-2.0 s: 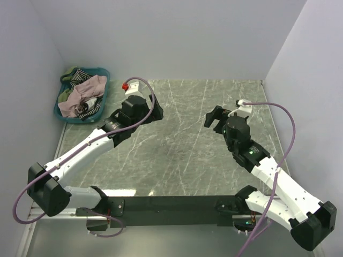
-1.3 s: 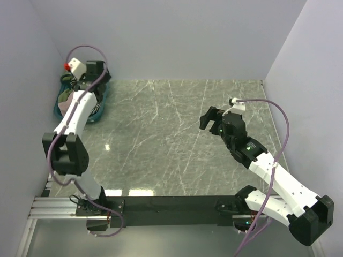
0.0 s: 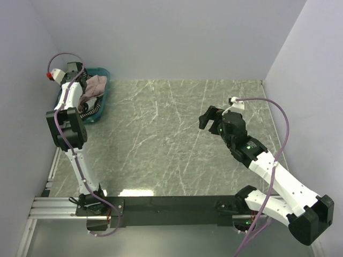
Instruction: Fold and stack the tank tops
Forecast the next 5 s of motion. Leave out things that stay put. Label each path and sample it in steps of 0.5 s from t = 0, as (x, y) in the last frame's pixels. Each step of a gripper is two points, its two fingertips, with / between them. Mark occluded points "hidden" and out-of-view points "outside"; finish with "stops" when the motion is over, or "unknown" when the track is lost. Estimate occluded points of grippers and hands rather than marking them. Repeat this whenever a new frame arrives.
pink tank top: (82, 95) (84, 91) (92, 76) (141, 62) (177, 119) (173, 136) (173, 136) (172, 135) (180, 130) stops
robot's left gripper: (77, 94)/(77, 94) (74, 78)/(74, 78) (76, 31)/(76, 31) (127, 14)/(127, 14) (151, 62)/(157, 59) (140, 116)/(149, 108) (155, 156)/(162, 153) (154, 158)/(156, 157) (141, 148)/(141, 148) (122, 147)/(122, 147) (124, 141)/(135, 134)
robot's right gripper: (201, 117)/(217, 121) (199, 118)/(216, 121) (200, 114)/(217, 118) (200, 101)/(217, 106) (202, 102)/(219, 107) (195, 139)/(211, 141) (178, 151)/(191, 149) (184, 144)/(184, 144) (217, 110)/(217, 110) (225, 105)/(225, 105) (208, 104)/(219, 107)

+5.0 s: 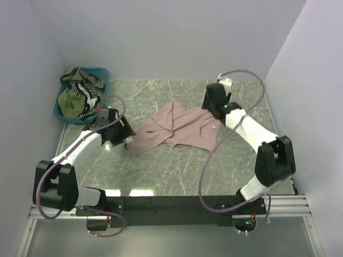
pink tank top: (178, 128) (178, 128) (178, 128) (179, 128) (181, 127) (184, 125) (188, 123) stops
robot's left gripper: (124, 141)/(135, 134) (128, 150)/(140, 145) (140, 131)/(150, 125) (151, 122)/(158, 118) (154, 118)/(156, 117) (144, 97)/(144, 97) (127, 90)/(128, 89) (124, 88)/(133, 81) (163, 138)/(163, 138) (162, 142)/(168, 143) (164, 140)/(164, 140)
robot's right gripper: (208, 104)/(219, 107) (212, 141)/(222, 145) (211, 146)/(211, 146) (213, 144)/(213, 144) (218, 142)/(218, 142) (235, 135)/(235, 135) (244, 128)/(244, 128) (225, 123)/(233, 127) (222, 139)/(227, 141) (221, 138)/(225, 140) (218, 138)/(223, 140)

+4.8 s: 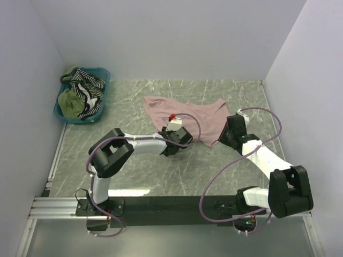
pink tank top: (189, 122) (190, 121) (190, 121) (189, 121) (189, 121) (187, 121) (188, 126) (189, 134) (186, 117) (174, 105) (160, 102)
robot's left gripper: (163, 141)/(167, 142) (162, 137)/(162, 137) (154, 133)/(154, 133) (157, 139)/(157, 139) (155, 138)/(155, 138) (154, 138)/(154, 138) (153, 157)/(153, 157) (159, 171)/(159, 171) (151, 110)/(151, 110) (147, 43)/(147, 43) (149, 123)/(149, 123)
robot's right gripper: (220, 138)/(224, 140) (216, 140)/(220, 142) (211, 145)/(216, 147) (209, 144)/(215, 145) (208, 143)/(214, 145) (214, 143)/(214, 143) (229, 140)/(229, 140) (228, 146)/(228, 146) (231, 104)/(231, 104) (233, 50)/(233, 50) (202, 94)/(202, 94)

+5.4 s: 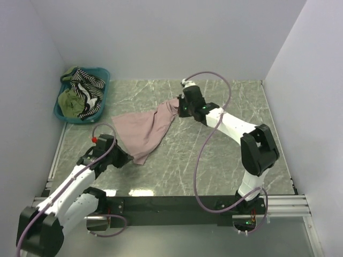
robot's left gripper: (133, 157)/(133, 157) (128, 159)/(128, 159) (126, 157)/(126, 157) (126, 157)/(126, 157) (129, 155)/(129, 155) (130, 149)/(133, 146) (131, 152)/(133, 149) (132, 153)/(135, 149) (132, 153)/(135, 149) (134, 153)/(137, 150) (136, 151)/(136, 151)
robot's right gripper: (179, 111)/(179, 111) (169, 119)/(171, 118) (166, 115)/(172, 113) (167, 120)/(171, 118) (177, 117)/(177, 117) (174, 107)/(174, 107) (177, 110)/(177, 110) stops

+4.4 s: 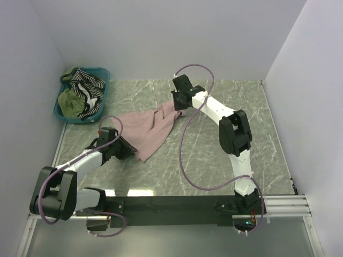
pink tank top: (147, 128) (148, 128) (149, 127) (158, 115) (182, 106) (179, 112) (173, 84) (166, 102) (162, 128) stops
robot's left gripper: (134, 153)/(137, 150) (135, 152)/(137, 151) (135, 149)/(135, 149) (131, 115)/(131, 115) (121, 90)/(121, 90) (129, 74)/(129, 74) (128, 47)/(128, 47) (134, 135)/(134, 135) (129, 151)/(129, 151) stops
robot's right gripper: (178, 109)/(178, 109) (178, 109)/(178, 109) (180, 110)/(180, 110) (194, 92)/(194, 92) (225, 70)/(225, 70) (217, 66)/(217, 66) (209, 48)/(209, 48) (203, 125)/(203, 125) (204, 129)/(212, 132) (214, 132)/(221, 136) (215, 128)/(215, 128)

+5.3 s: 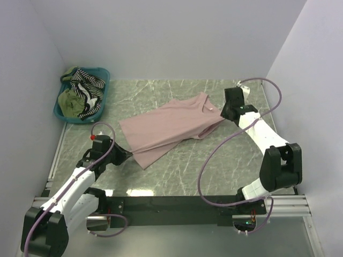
pink tank top: (169, 126) (171, 129) (173, 129) stops
robot's left gripper: (131, 154)/(131, 154) (143, 166)/(143, 166) (167, 177)/(167, 177) (157, 167)/(166, 165) (133, 145)/(139, 140) (117, 129)/(121, 125) (119, 126)/(123, 122) (120, 126)/(123, 122) (119, 127)/(123, 124) stops
robot's right gripper: (227, 115)/(227, 115) (225, 130)/(233, 132) (199, 145)/(206, 147) (179, 168)/(186, 170) (164, 172)/(171, 174) (161, 179)/(169, 180) (157, 178)/(164, 180) (163, 177)/(173, 179) (164, 179)/(172, 181) (159, 179)/(166, 180) (168, 177)/(168, 177)

